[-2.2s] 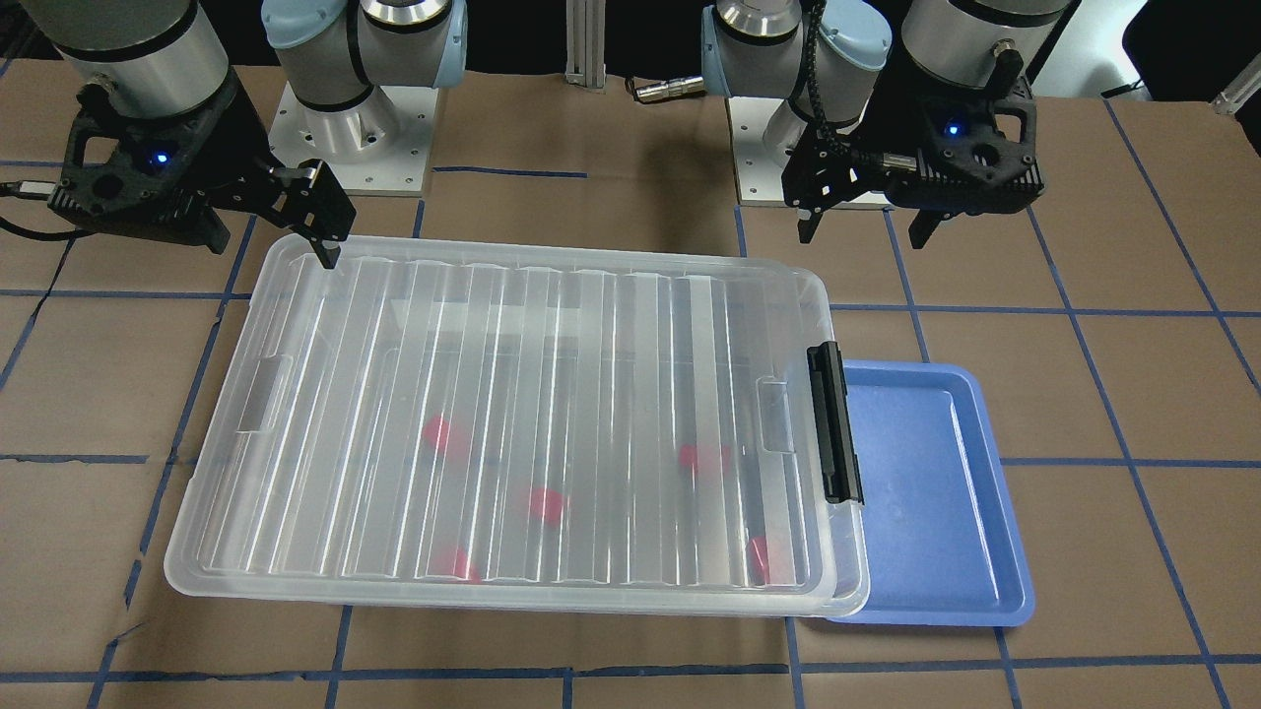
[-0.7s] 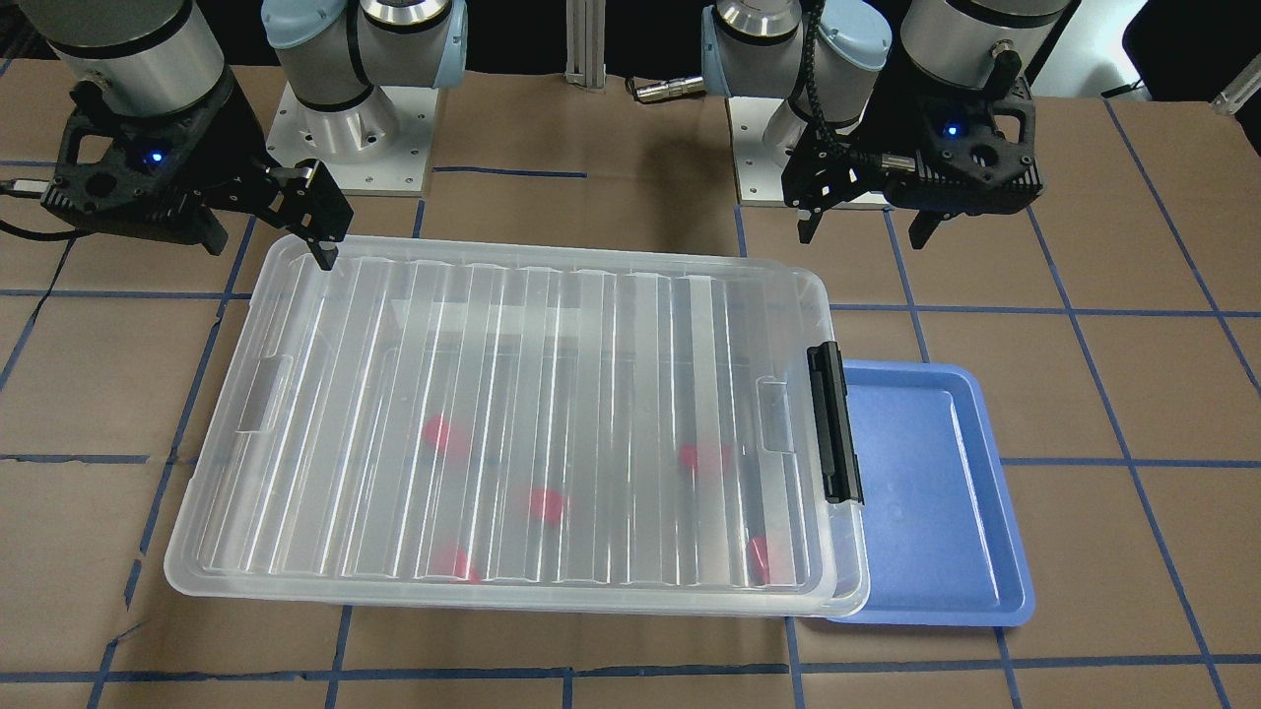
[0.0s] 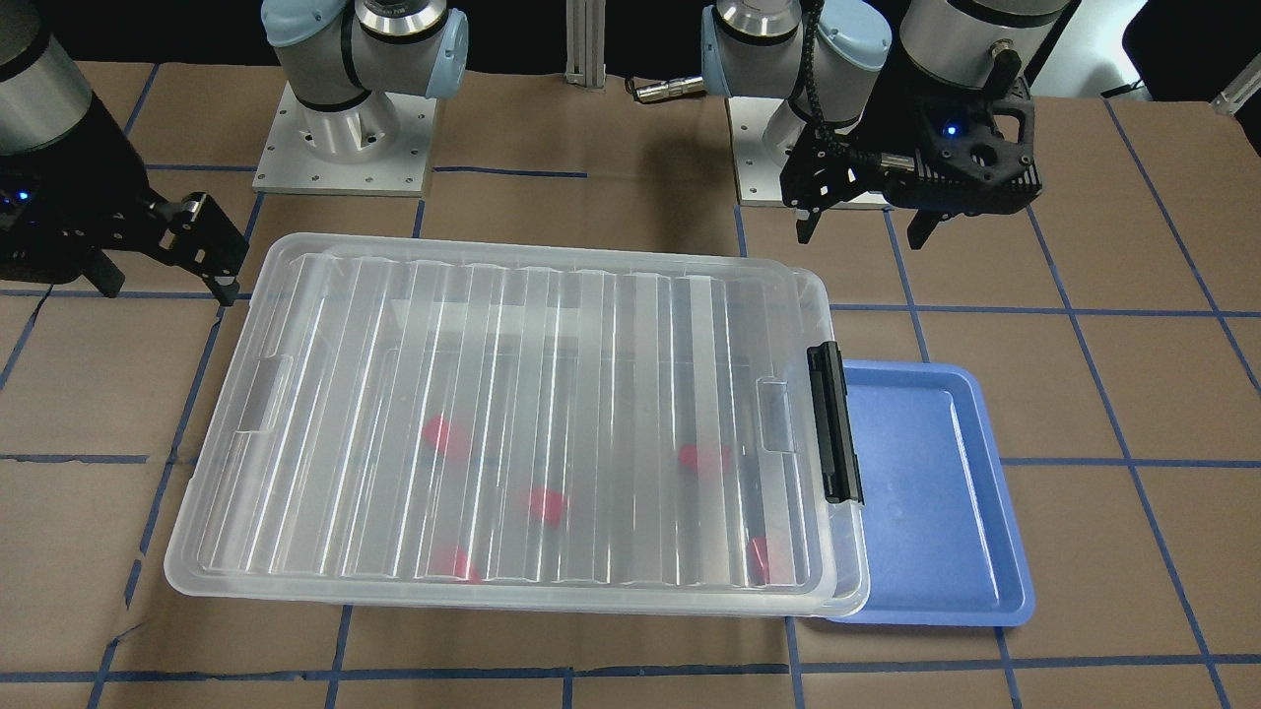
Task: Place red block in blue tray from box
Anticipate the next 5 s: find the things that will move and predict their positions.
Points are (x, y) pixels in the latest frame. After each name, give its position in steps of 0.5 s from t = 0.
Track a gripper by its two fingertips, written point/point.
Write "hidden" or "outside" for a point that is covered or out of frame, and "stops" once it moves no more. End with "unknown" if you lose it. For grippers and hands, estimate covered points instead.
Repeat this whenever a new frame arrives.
clear ribbed plastic lid: (516, 421) (516, 421) (516, 421) (516, 421) (508, 421) (476, 419) (444, 417) (413, 414) (382, 413) (352, 411) (337, 410)
robot's left gripper: (907, 243)/(806, 237) (907, 243)/(805, 237) (907, 243)/(805, 237) (907, 243)/(805, 237) (906, 242)/(805, 237) (906, 242)/(805, 236) (906, 242)/(805, 237) (907, 242)/(806, 237) (906, 242)/(805, 236) (898, 259)/(798, 233) (893, 297)/(814, 236)
robot's right gripper: (231, 297)/(124, 288) (211, 336)/(111, 325) (243, 388)/(153, 379) (255, 386)/(169, 378) (244, 381)/(157, 375) (209, 378)/(119, 375) (185, 376)/(94, 375) (152, 371)/(59, 372) (116, 363)/(21, 366) (87, 356)/outside (72, 356)/outside

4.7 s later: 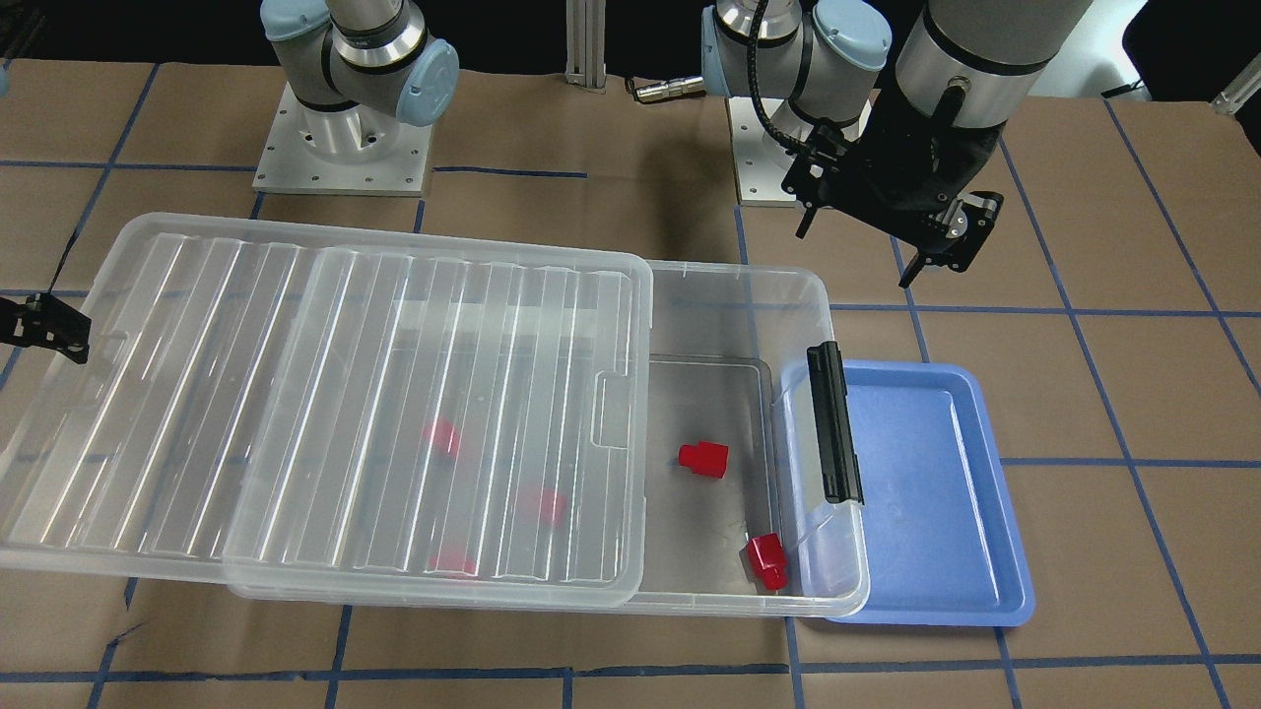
red block: (701, 459) (701, 459) (701, 459) (701, 459) (701, 459) (701, 459) (704, 456) (712, 446) (739, 432) (835, 409) (931, 386)
robot's left gripper: (899, 279)/(807, 234) (880, 314)/(817, 242) (838, 367)/(804, 289) (769, 414)/(753, 343) (734, 463)/(725, 393) (722, 487)/(714, 418) (714, 496)/(708, 435) (712, 481)/(709, 455) (738, 443)/(733, 415) (784, 386)/(777, 355) (934, 399)/(922, 367)
robot's right gripper: (79, 355)/outside (54, 357)/outside outside (159, 318)/(39, 307) (308, 275)/(201, 264) stops

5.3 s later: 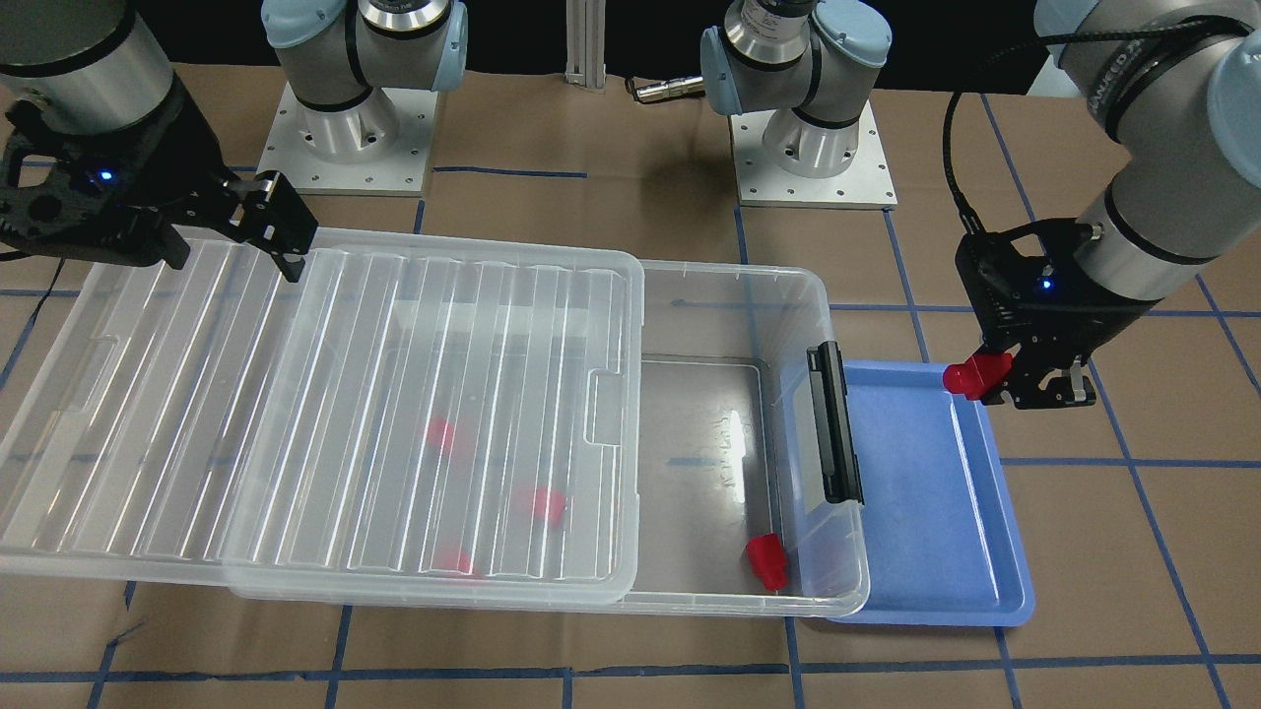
clear ribbed plastic lid: (331, 410) (331, 410) (331, 410) (331, 410) (331, 410) (331, 410) (335, 410) (354, 411) (390, 414) (427, 416) (456, 417)
red block: (979, 374) (945, 407) (911, 440) (887, 463) stops
robot's left gripper: (982, 400)/(970, 368) (953, 425)/(944, 397) (905, 468)/(898, 443) (894, 478)/(887, 452) (905, 484)/(891, 436) (940, 448)/(915, 375) (980, 358)/(946, 281) (951, 321)/(907, 246) (873, 297)/(809, 234) (857, 262)/(767, 230) (834, 240)/(741, 228)
robot's right gripper: (292, 272)/(187, 260) (137, 279)/(26, 267) outside outside (15, 346)/outside (33, 339)/outside (60, 335)/outside (86, 339)/(4, 331) (117, 339)/(32, 334) (152, 346)/(66, 343) (182, 349)/(101, 347)

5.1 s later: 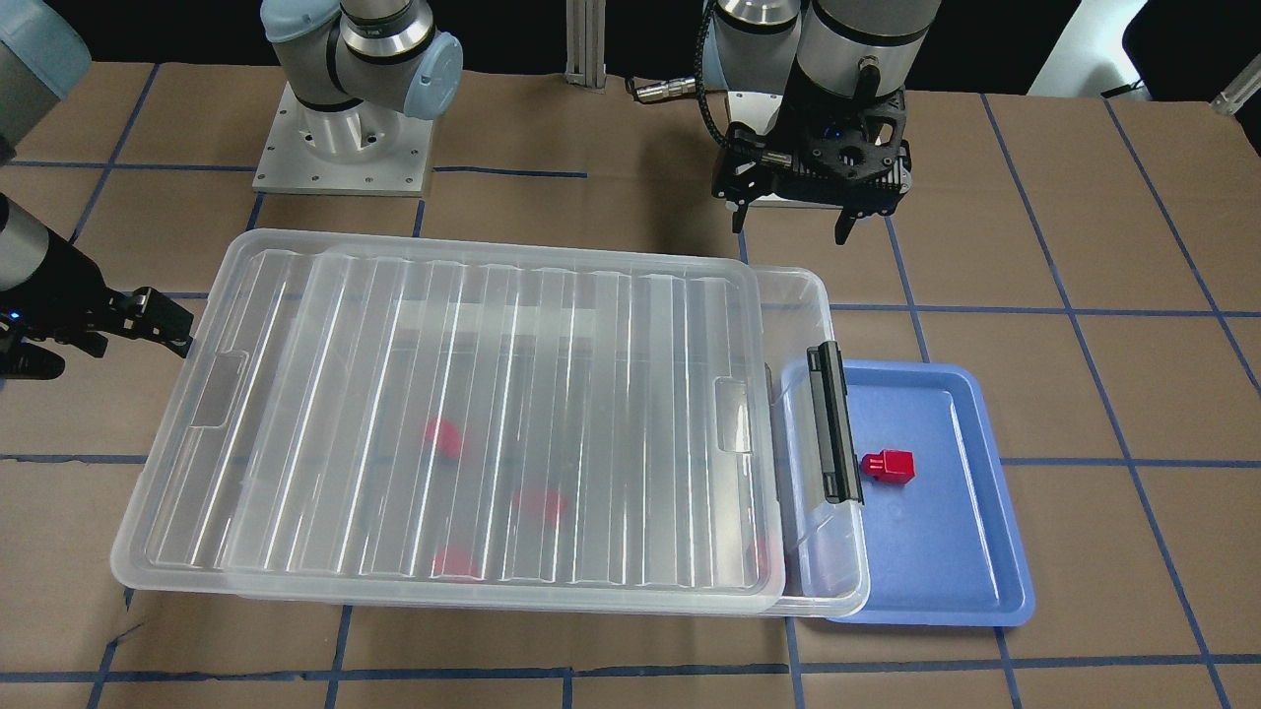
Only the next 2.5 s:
clear ribbed plastic lid: (461, 418) (482, 419) (497, 420) (512, 421) (522, 421) (522, 421)
robot's right gripper: (188, 349)/(107, 348) (207, 351)/(125, 351) (235, 353)/(152, 354) (230, 357)/(145, 358) (170, 350)/(73, 349) (191, 299)/(88, 289)

